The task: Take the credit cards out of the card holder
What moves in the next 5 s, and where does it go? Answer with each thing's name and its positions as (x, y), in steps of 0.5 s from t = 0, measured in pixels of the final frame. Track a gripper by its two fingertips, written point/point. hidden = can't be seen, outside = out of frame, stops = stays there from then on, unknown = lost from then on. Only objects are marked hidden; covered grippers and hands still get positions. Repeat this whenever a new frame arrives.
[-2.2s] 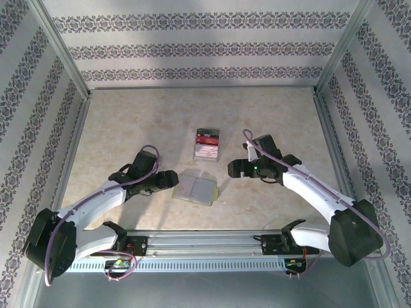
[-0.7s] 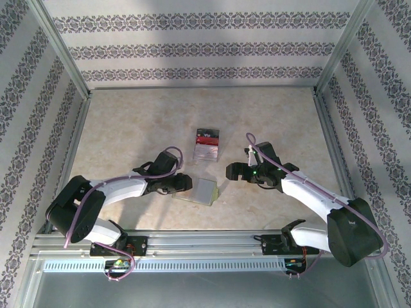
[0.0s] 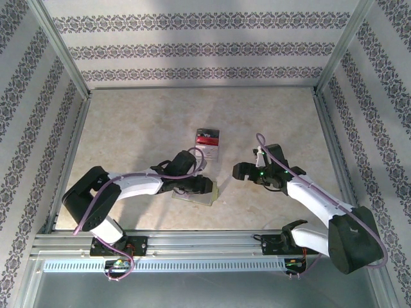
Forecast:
robot's left gripper: (207, 190)/(213, 190) (221, 186)/(225, 186) (181, 174)/(183, 174) (182, 184)/(182, 184) (182, 185)/(182, 185) (182, 185)/(182, 185) (183, 185)/(183, 184) (182, 185)/(182, 184) (182, 178)/(182, 178) (181, 181)/(182, 181) (180, 182)/(180, 182)
robot's right gripper: (235, 172)/(252, 176) (236, 167)/(249, 173) (199, 176)/(209, 180) (188, 183)/(197, 187) (186, 185)/(194, 189) (185, 185)/(192, 188) (186, 184)/(192, 188) (186, 183)/(191, 187) stops

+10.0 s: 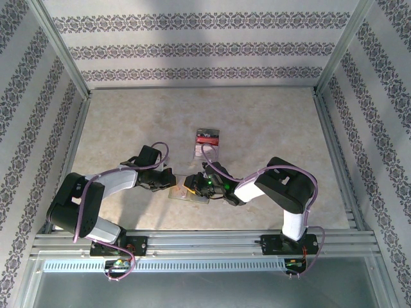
pale pink patterned card: (180, 187) (180, 187) (180, 187) (180, 187) (180, 187) (180, 187) (180, 186) (179, 185) (180, 185) (184, 185) (192, 184)
robot's right gripper: (183, 184)/(186, 186) (184, 184)/(186, 186) (186, 185)/(188, 187) (186, 186)/(189, 188) (186, 186)/(188, 188) (185, 185)/(188, 188) (184, 184)/(186, 186) (183, 184)/(185, 186) (184, 183)/(186, 184) (187, 185)/(187, 185) (197, 185)/(197, 185)

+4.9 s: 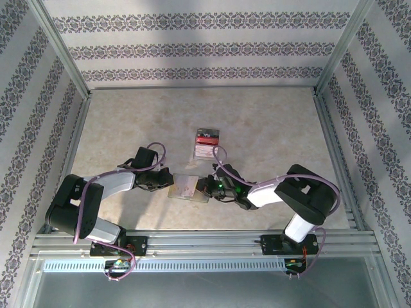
pale pink patterned card: (190, 186) (200, 175) (206, 158) (205, 160) (202, 164) (202, 161) (204, 153) stops
robot's left gripper: (173, 183)/(173, 183) (172, 159)/(179, 158) (179, 150)/(186, 158) (191, 155)/(194, 166) (196, 161)/(196, 161) (196, 158)/(197, 160) (155, 153)/(171, 163) (134, 165)/(153, 167) (134, 167)/(154, 168) stops
robot's right gripper: (195, 186)/(195, 186) (206, 174)/(206, 174) (213, 158)/(213, 158) (207, 163)/(207, 163) (203, 165)/(204, 161) (201, 164)/(201, 163) (211, 153)/(211, 153) (209, 148)/(209, 148) (208, 148)/(208, 148) (207, 146)/(207, 146) (208, 147)/(208, 143)

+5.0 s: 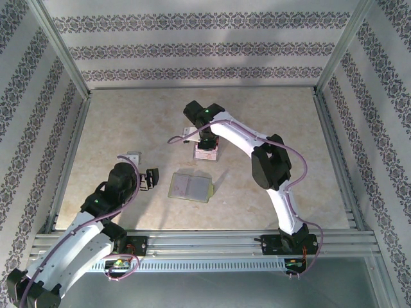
robot's left gripper: (136, 168)/(155, 170) (147, 174)/(163, 173) (170, 187)/(177, 185) (174, 188)/(180, 187) (178, 189)/(183, 188) (193, 189)/(198, 189) (215, 191)/(220, 192) (199, 167)/(203, 168) (173, 178)/(173, 178) (174, 185)/(174, 185) (173, 186)/(173, 186)
robot's right gripper: (208, 147)/(208, 143) (212, 138)/(218, 128) (239, 155)/(255, 152) (244, 157)/(260, 157) (245, 157)/(261, 156) (245, 157)/(261, 157) (247, 157)/(262, 159) (235, 156)/(246, 160) (192, 176)/(202, 180) (184, 183)/(191, 186) (183, 184)/(189, 187)

